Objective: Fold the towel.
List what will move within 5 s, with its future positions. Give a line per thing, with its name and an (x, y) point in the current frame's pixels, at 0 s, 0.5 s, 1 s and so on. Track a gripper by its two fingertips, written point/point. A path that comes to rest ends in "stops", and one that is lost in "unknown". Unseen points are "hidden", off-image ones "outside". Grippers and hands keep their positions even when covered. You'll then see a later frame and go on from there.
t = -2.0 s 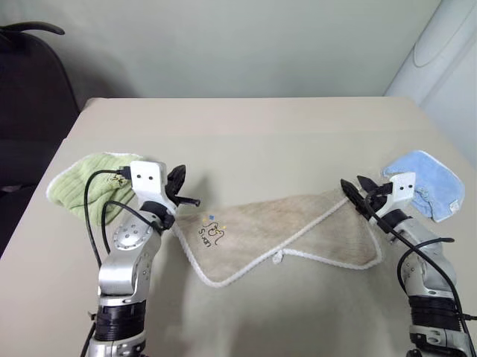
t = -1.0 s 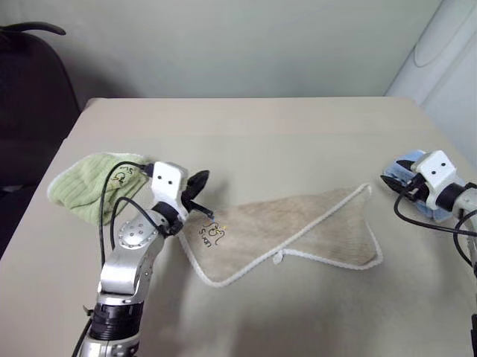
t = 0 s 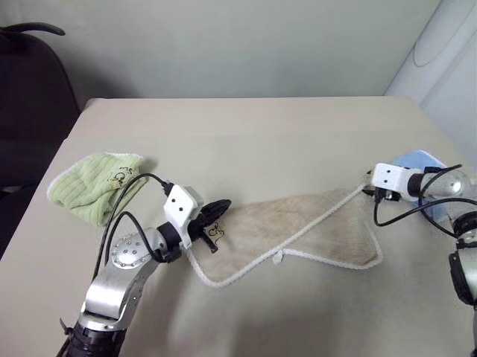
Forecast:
beige towel with white trim: (279, 232) (279, 232) (279, 232) (279, 232) (280, 226) (283, 196) (290, 112) (295, 184) (282, 210) (265, 200) (267, 202)
left gripper: (230, 200)/(231, 202) (227, 216)/(230, 222) (221, 236)/(224, 262) (226, 265)/(222, 292) (225, 254)/(224, 260) (225, 159)/(227, 164) (196, 79)/(198, 83) (204, 198)/(206, 201) (197, 232)/(199, 236) (175, 207)/(182, 211) (166, 213)/(186, 219)
right gripper: (361, 190)/(367, 173) (361, 187)/(363, 178) (356, 186)/(358, 182) (358, 188)/(359, 185) (364, 183)/(365, 180) (379, 154)/(381, 151) (418, 105)/(420, 101) (399, 188)/(400, 184) (381, 188)/(383, 183) (355, 156)/(361, 146) (357, 158)/(371, 132)

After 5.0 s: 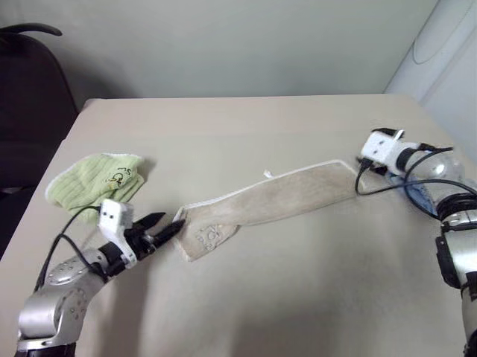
beige towel with white trim: (267, 202) (267, 202) (264, 202) (262, 202) (268, 204) (271, 205) (265, 207) (259, 209) (256, 210) stops
left gripper: (166, 213)/(186, 219) (191, 198)/(209, 219) (217, 210)/(230, 234) (215, 218)/(228, 243) (201, 236)/(213, 261) (201, 234)/(213, 257) (199, 220)/(214, 238) (198, 206)/(215, 220) (183, 203)/(200, 210) (176, 235)/(179, 237) (209, 257)/(212, 260)
right gripper: (357, 158)/(371, 132) (367, 169)/(369, 167) (346, 179)/(357, 195) (342, 167)/(354, 191) (354, 174)/(365, 192) (352, 179)/(361, 188) (325, 186)/(335, 183) (297, 193)/(309, 178) (295, 192)/(297, 189) (284, 188)/(285, 186) (281, 176)/(282, 174)

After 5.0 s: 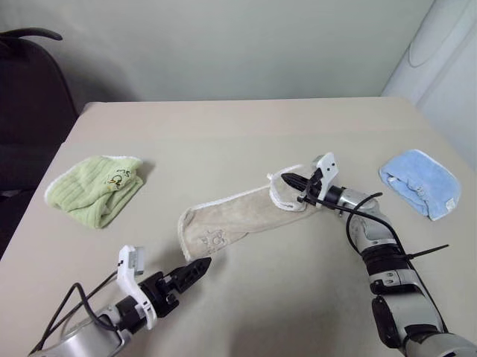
beige towel with white trim: (253, 210) (253, 209) (250, 209) (248, 208) (275, 197) (292, 192) (294, 195) (294, 196) stops
left gripper: (209, 257)/(212, 260) (206, 231)/(209, 234) (184, 242)/(186, 245) (178, 222)/(180, 225) (266, 197)/(267, 200) (313, 180)/(318, 183) (295, 160)/(310, 165) (284, 189)/(286, 192) (265, 190)/(266, 192) (224, 200)/(225, 203) (214, 208)/(215, 210)
right gripper: (281, 176)/(282, 174) (282, 172)/(283, 170) (282, 171)/(283, 169) (299, 168)/(300, 166) (331, 156)/(333, 155) (349, 152)/(352, 149) (333, 156)/(335, 154) (297, 190)/(299, 188) (307, 189)/(310, 186) (312, 198)/(324, 191) (300, 202)/(315, 191)

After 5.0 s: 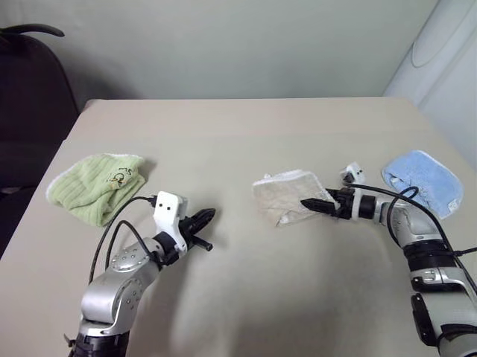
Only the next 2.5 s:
beige towel with white trim: (291, 197) (286, 202) (356, 146) (437, 153) (436, 171) (436, 172)
left gripper: (214, 208)/(215, 210) (218, 210)/(219, 212) (220, 210)/(221, 212) (227, 205)/(229, 208) (229, 202)/(230, 204) (231, 196)/(233, 199)
right gripper: (300, 202)/(315, 191) (297, 210)/(300, 209) (364, 153)/(367, 152) (439, 159)/(440, 165) (447, 178)/(448, 184) (469, 176)/(471, 182)

